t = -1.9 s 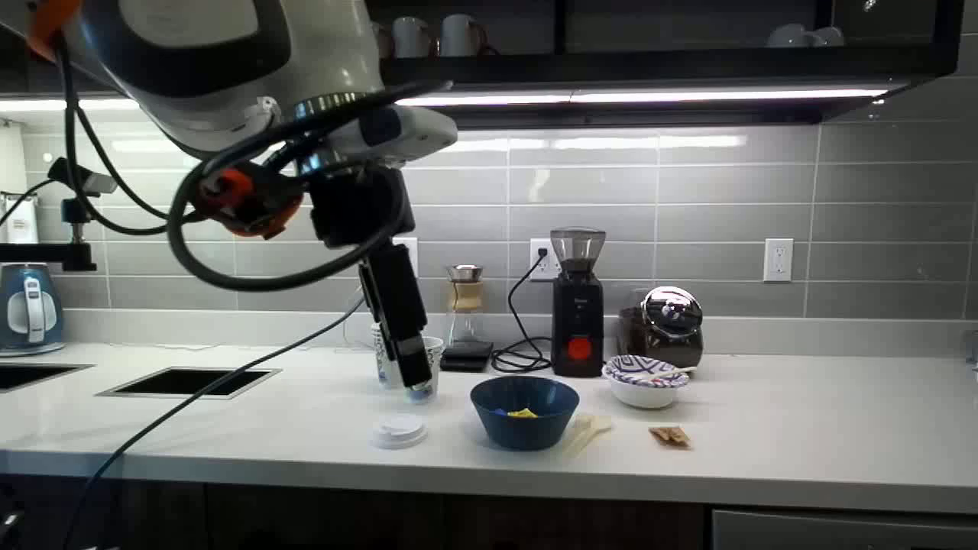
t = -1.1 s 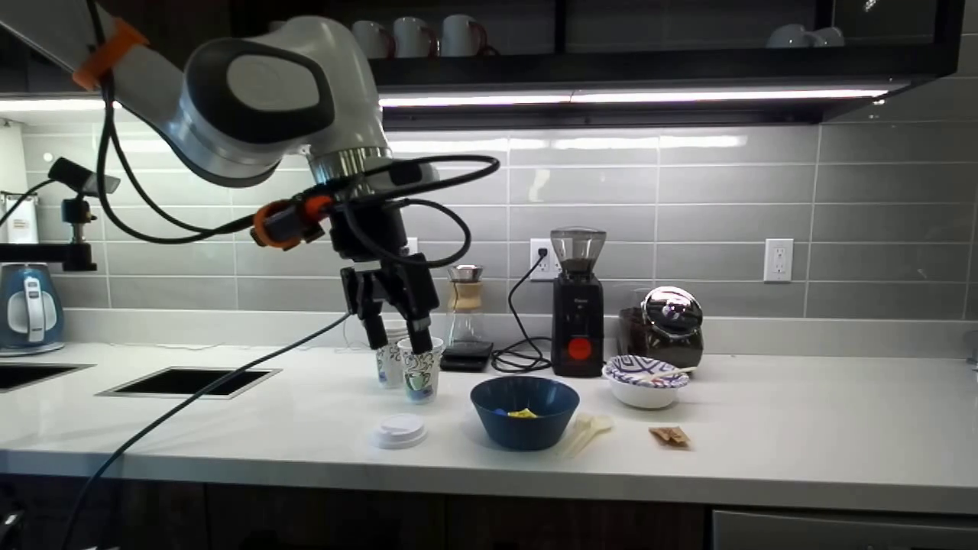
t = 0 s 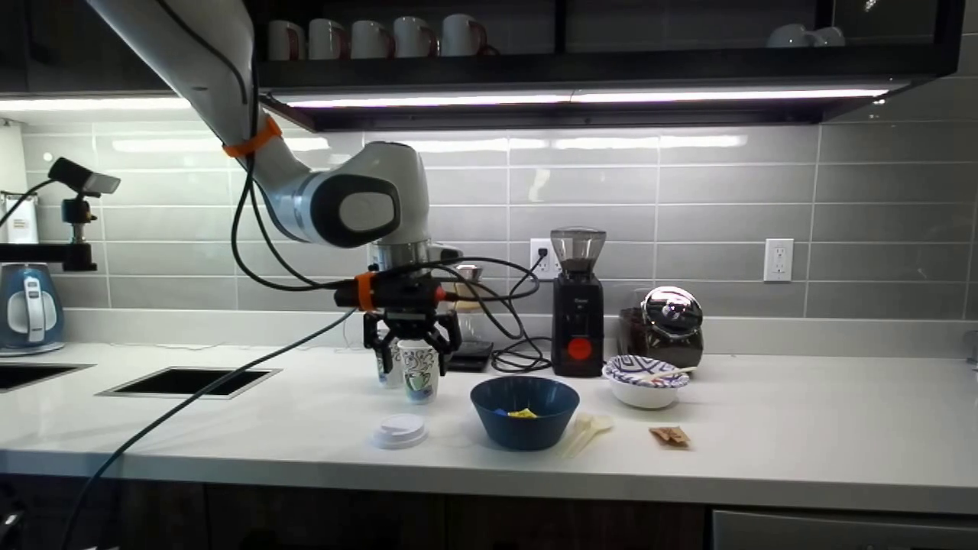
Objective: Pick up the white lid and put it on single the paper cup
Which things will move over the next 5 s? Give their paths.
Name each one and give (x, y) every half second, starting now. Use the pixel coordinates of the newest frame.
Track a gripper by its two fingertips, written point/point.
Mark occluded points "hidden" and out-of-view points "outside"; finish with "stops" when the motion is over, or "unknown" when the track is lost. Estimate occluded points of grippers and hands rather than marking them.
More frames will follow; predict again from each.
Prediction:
gripper: (441, 374)/(391, 372) (426, 388)/(380, 381) (422, 412)/(378, 405) (424, 429)/(379, 423) stops

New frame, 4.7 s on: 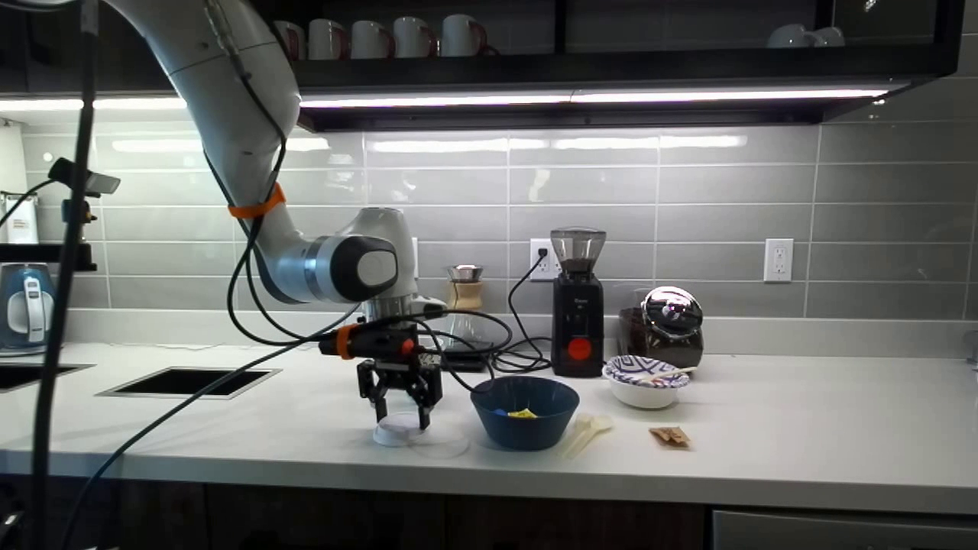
white plastic lid: (400, 432) (402, 429) (403, 426) (405, 414) (408, 390) (411, 362) (414, 334) (417, 319) (420, 322) (422, 329) (422, 332)
gripper: (422, 426)/(384, 421) (421, 424)/(385, 420) (422, 423)/(385, 418) (425, 410)/(387, 407) (429, 386)/(391, 385) (431, 359)/(393, 360) (433, 332)/(396, 334) (439, 310)/(403, 314) (441, 320)/(406, 322) (440, 330)/(407, 331) (441, 330)/(406, 331)

